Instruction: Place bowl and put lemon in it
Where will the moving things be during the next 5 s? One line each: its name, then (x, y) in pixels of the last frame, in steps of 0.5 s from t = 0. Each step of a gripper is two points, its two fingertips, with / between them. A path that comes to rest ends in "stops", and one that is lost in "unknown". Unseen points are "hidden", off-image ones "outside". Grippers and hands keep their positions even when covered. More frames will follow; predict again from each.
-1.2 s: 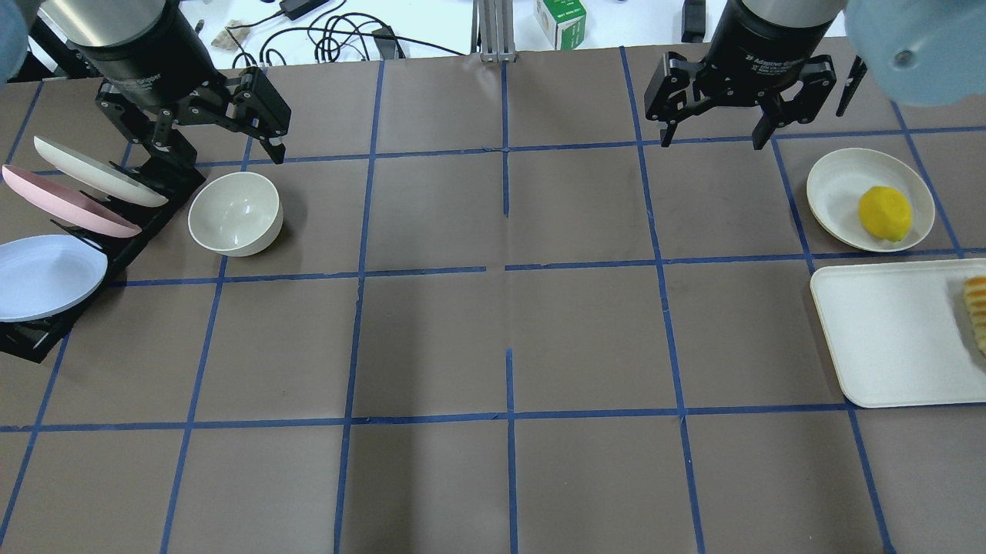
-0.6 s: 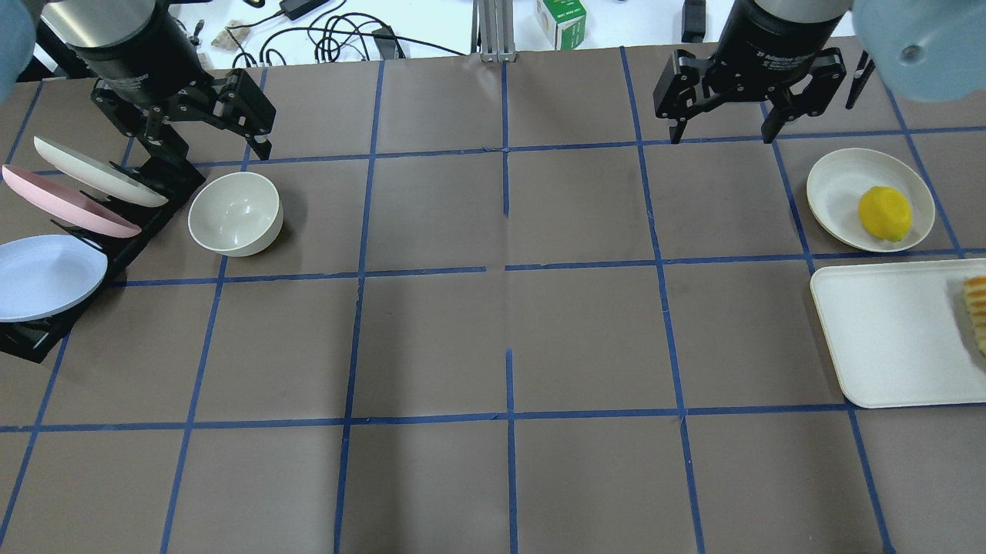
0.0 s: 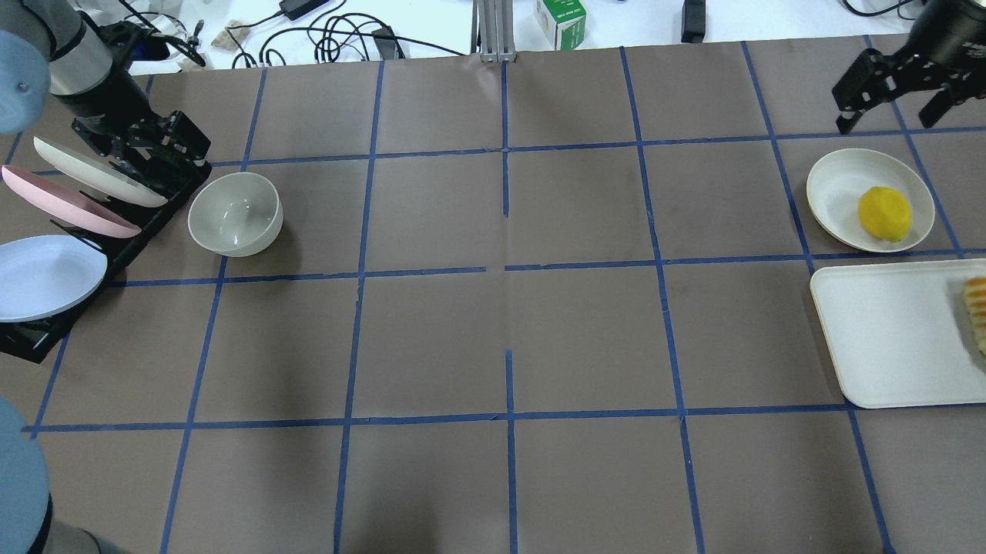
white bowl: (236, 214) (236, 214) (236, 214) (236, 214) (241, 206) (304, 204) (408, 207) (483, 219) (502, 238) stops
yellow lemon: (884, 212) (884, 212) (885, 213) (889, 214) (898, 202) (875, 183) (828, 161) (758, 155) (674, 170) (636, 176) (557, 205)
robot's left gripper: (153, 172)/(209, 173) (173, 189)/(220, 194) (186, 209)/(228, 215) (199, 220)/(215, 221) (213, 213)/(213, 213) (257, 197)/(257, 197) (378, 202)/(378, 202) (444, 230)/(444, 230) (461, 246)/(464, 246) (395, 203)/(448, 197) (281, 177)/(349, 174)
robot's right gripper: (840, 129)/(917, 123) (889, 171)/(951, 162) (871, 211)/(921, 196) (861, 226)/(904, 212) (869, 220)/(899, 210) (888, 187)/(922, 179) (839, 155)/(879, 148) (711, 162)/(754, 159) (641, 176)/(685, 177) (617, 177)/(660, 179) (525, 203)/(564, 205)

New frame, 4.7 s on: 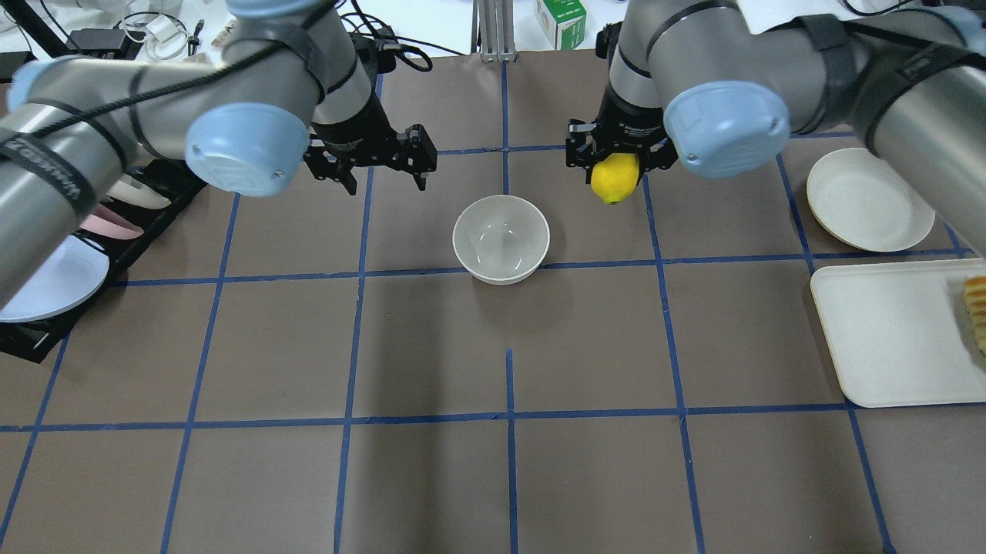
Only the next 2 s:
yellow lemon: (615, 177) (521, 222) (499, 244) (501, 250) (508, 251)
robot's left gripper: (357, 190)/(419, 185) (248, 173)/(320, 171) (216, 175)/(293, 175) (223, 172)/(301, 167) (221, 169)/(299, 164)
robot's right gripper: (587, 180)/(629, 182) (498, 222)/(535, 224) (483, 242)/(518, 244) (482, 248)/(519, 250) (470, 229)/(526, 232)

